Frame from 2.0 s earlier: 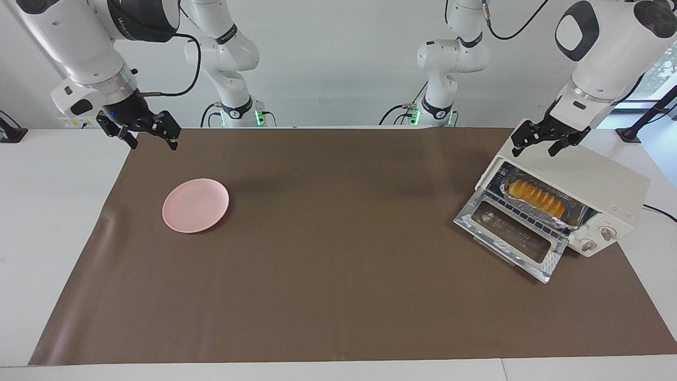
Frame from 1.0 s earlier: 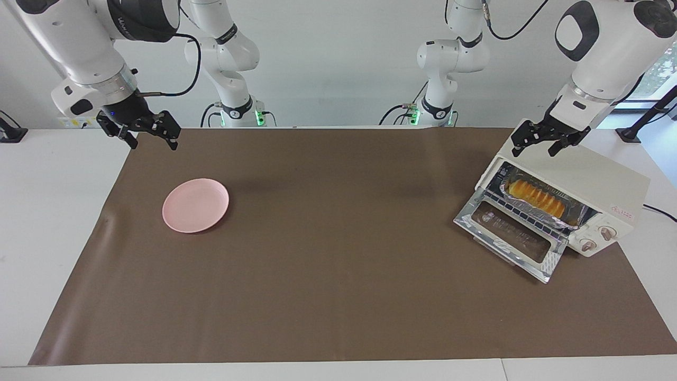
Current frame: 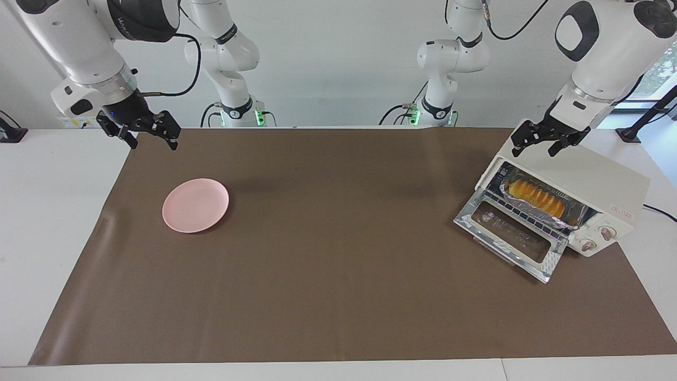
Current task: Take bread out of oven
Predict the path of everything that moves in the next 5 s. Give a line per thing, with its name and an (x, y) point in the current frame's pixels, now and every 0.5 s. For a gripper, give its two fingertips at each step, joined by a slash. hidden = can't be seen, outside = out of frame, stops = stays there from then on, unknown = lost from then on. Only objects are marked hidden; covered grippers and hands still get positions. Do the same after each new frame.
robot's left gripper: (518, 154)/(552, 153) (518, 154)/(552, 153) (518, 154)/(551, 152) (519, 160)/(553, 156) (521, 188)/(553, 179) (514, 209)/(542, 192) (519, 230)/(539, 206) (515, 233)/(532, 207) stops
robot's right gripper: (136, 146)/(173, 147) (136, 146)/(173, 147) (136, 146)/(173, 147) (136, 146)/(173, 147) (136, 146)/(174, 147) (138, 151)/(177, 148) (141, 153)/(179, 148) (146, 156)/(184, 150) stops

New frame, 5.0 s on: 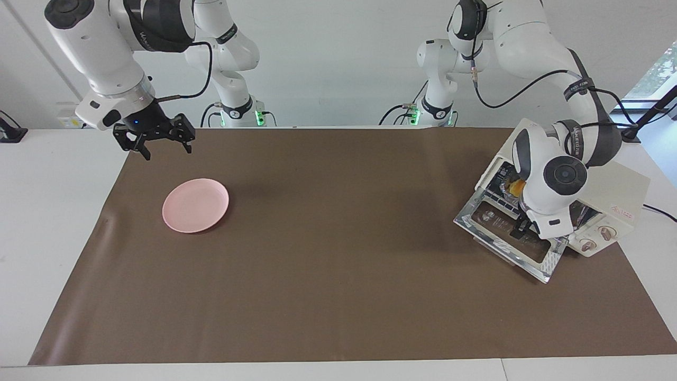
foil tray: (540, 202) (540, 202) (540, 202) (539, 202) (536, 204) (533, 205) (529, 204) (510, 209) (470, 216) (434, 223) (402, 238)
ridged golden bread: (536, 198) (536, 198) (536, 198) (536, 198) (533, 201) (530, 203) (526, 202) (504, 209) (463, 217) (426, 223) (394, 240)
robot's left gripper: (518, 231)/(534, 205) (523, 228)/(538, 201) (521, 229)/(535, 203) (521, 229)/(533, 207) (522, 224)/(529, 211) (524, 216)/(524, 215) (521, 213)/(521, 212) (495, 225)/(495, 224) (451, 234)/(451, 234) (413, 232)/(413, 232) (368, 246)/(369, 246)
robot's right gripper: (150, 157)/(188, 151) (150, 157)/(188, 151) (150, 157)/(188, 151) (150, 157)/(188, 151) (150, 157)/(188, 151) (150, 157)/(188, 151) (149, 157)/(187, 151) (149, 157)/(187, 151) (133, 156)/(170, 151) (119, 153)/(155, 152) (120, 158)/(158, 156)

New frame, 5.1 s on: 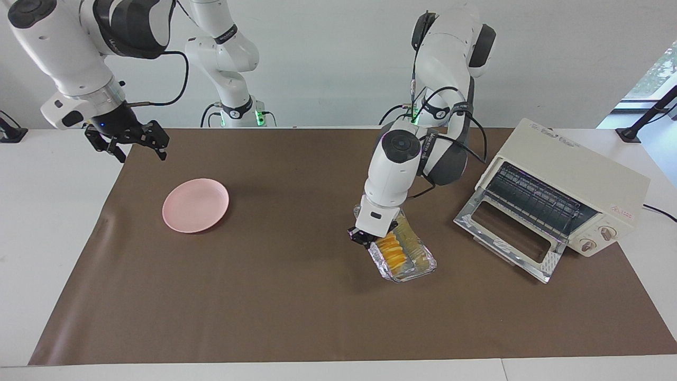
foil tray: (396, 242) (377, 239) (363, 228) (361, 225) stops
ridged golden bread: (387, 244) (368, 239) (355, 229) stops
robot's left gripper: (367, 246)/(367, 246) (349, 234)/(350, 234) (334, 224)/(334, 223) (335, 222)/(335, 222) (330, 222)/(333, 222) (317, 223)/(345, 220) (338, 228)/(369, 223) (423, 222)/(454, 211) (507, 201)/(534, 187) (520, 159)/(550, 152) (515, 157)/(547, 152)
robot's right gripper: (125, 160)/(162, 158) (129, 185)/(167, 181) (155, 219)/(195, 213) (173, 226)/(213, 220) (169, 225)/(208, 220) (174, 225)/(213, 219) (210, 223)/(248, 213) (265, 217)/(300, 208) (299, 229)/(331, 222) (303, 238)/(334, 235) (312, 236)/(342, 233)

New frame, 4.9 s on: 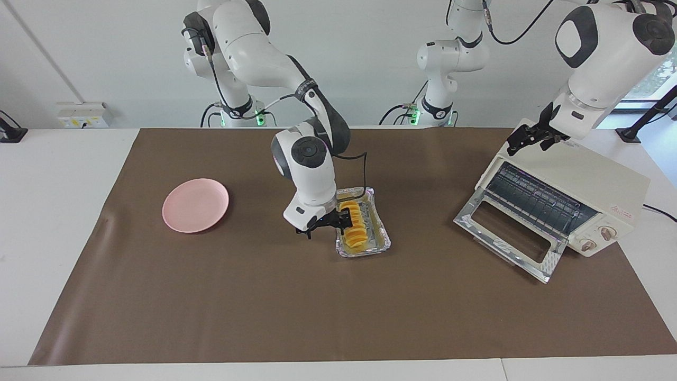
foil tray: (358, 222) (358, 222) (358, 222) (357, 222) (349, 227) (314, 232) (233, 243) (198, 261) (188, 274) (192, 283) (195, 282)
ridged golden bread: (352, 224) (352, 224) (352, 224) (352, 224) (344, 229) (306, 234) (229, 244) (196, 262) (186, 275) (191, 284) (195, 284)
robot's right gripper: (311, 237)/(341, 233) (315, 235)/(342, 232) (317, 233)/(343, 230) (323, 232)/(342, 230) (327, 233)/(329, 232) (288, 239)/(289, 239) (185, 252)/(186, 252) (149, 270)/(150, 270) (161, 287)/(161, 287) (166, 296)/(166, 296) (170, 296)/(170, 296)

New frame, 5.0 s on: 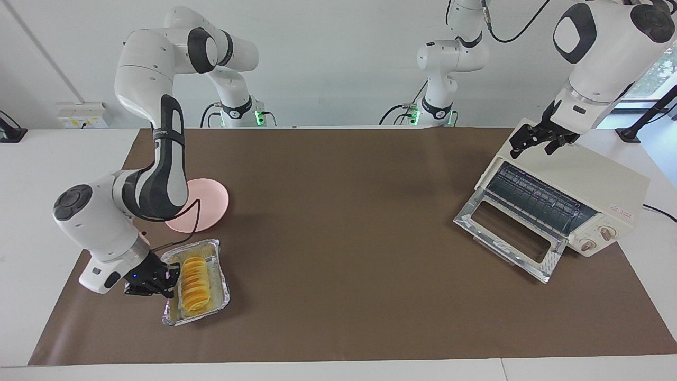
ridged golden bread: (195, 284) (196, 288) (196, 288) (196, 288) (196, 288) (197, 287) (193, 270) (183, 240) (182, 217) (187, 206) (191, 197)
robot's right gripper: (170, 296)/(171, 296) (163, 298)/(178, 292) (158, 298)/(193, 283) (177, 294)/(211, 280) (180, 294)/(212, 282) (192, 289)/(203, 285) (189, 272)/(196, 269) (178, 243)/(186, 240) (175, 220)/(183, 218) (183, 204)/(190, 202) (188, 197)/(195, 196)

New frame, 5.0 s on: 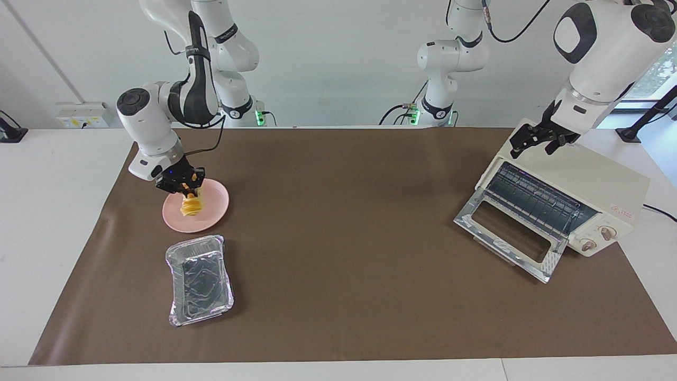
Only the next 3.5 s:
robot's right gripper: (188, 197)/(195, 196) (188, 200)/(195, 198) (187, 204)/(198, 202) (177, 205)/(203, 199) (160, 204)/(192, 198) (141, 188)/(177, 182) (138, 164)/(175, 159) (126, 148)/(165, 145)

